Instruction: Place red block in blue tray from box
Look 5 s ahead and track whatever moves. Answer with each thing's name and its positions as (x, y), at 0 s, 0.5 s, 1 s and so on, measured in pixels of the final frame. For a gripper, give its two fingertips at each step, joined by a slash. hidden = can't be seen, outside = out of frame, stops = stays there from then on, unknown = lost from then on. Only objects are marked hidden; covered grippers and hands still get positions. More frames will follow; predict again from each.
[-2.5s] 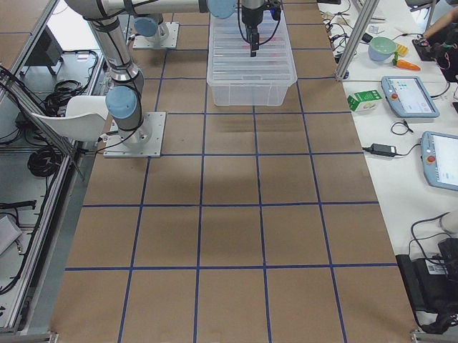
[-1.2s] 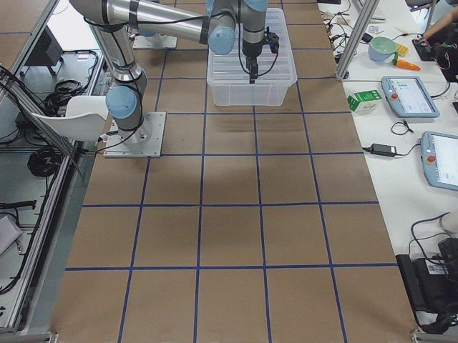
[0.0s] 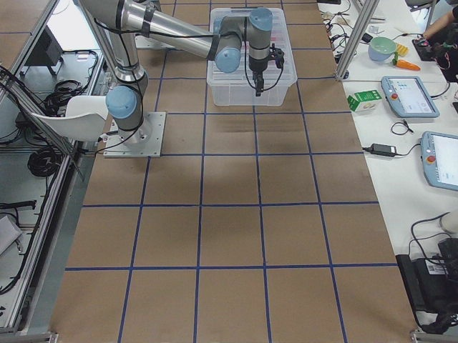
clear plastic box lid: (250, 44) (251, 47) (251, 55) (251, 62) (251, 67) (251, 72) (250, 76) stops
robot's left gripper: outside outside outside outside outside/(240, 7) (243, 9)/(241, 17) (243, 17)/(241, 23) (245, 24)/(242, 30) (246, 31)/(243, 37) (247, 38)/(244, 43) (248, 41)/(245, 46)
robot's right gripper: (255, 81)/(258, 95) (257, 86)/(260, 101) (257, 96)/(260, 112) (257, 105)/(260, 120) (256, 113)/(259, 128) (255, 119)/(258, 134) (255, 122)/(258, 138) (255, 121)/(258, 137) (253, 115)/(256, 131) (241, 89)/(243, 105) (238, 76)/(239, 92)

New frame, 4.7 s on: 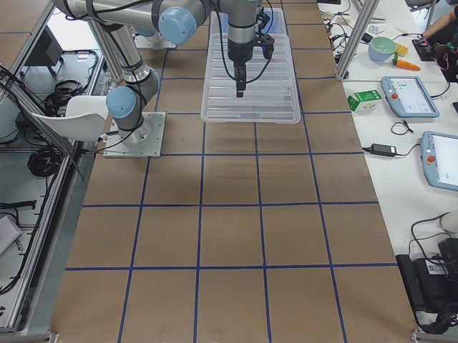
robot's left gripper: (247, 39)/(244, 45) (248, 41)/(245, 46) (248, 42)/(246, 45) (252, 33)/(250, 36) (254, 12)/(252, 15) outside outside (249, 5)/(250, 7) (250, 12)/(251, 15) (251, 15)/(252, 18) (251, 17)/(251, 19)
robot's right gripper: (239, 81)/(240, 97) (241, 72)/(240, 89) (245, 55)/(245, 70) (250, 49)/(250, 63) (250, 48)/(251, 62) (251, 47)/(251, 62) (251, 50)/(253, 64) (253, 75)/(257, 91) (249, 109)/(253, 128) (250, 127)/(253, 146) (248, 128)/(250, 147)

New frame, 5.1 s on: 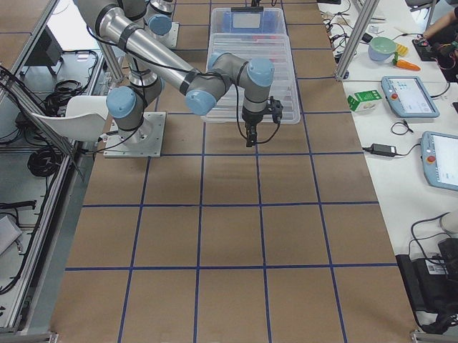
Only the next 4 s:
clear plastic box lid: (250, 76) (251, 69) (251, 63) (252, 55) (251, 47) stops
robot's left gripper: (251, 17)/(252, 20) (252, 10)/(254, 17) outside/(255, 1) outside outside outside outside stops
robot's right gripper: (248, 128)/(249, 146) (250, 121)/(251, 139) (252, 111)/(253, 128) (253, 98)/(253, 114) (253, 89)/(254, 104) (254, 88)/(255, 103) (261, 80)/(262, 94) (253, 59)/(254, 74) (247, 47)/(249, 62)

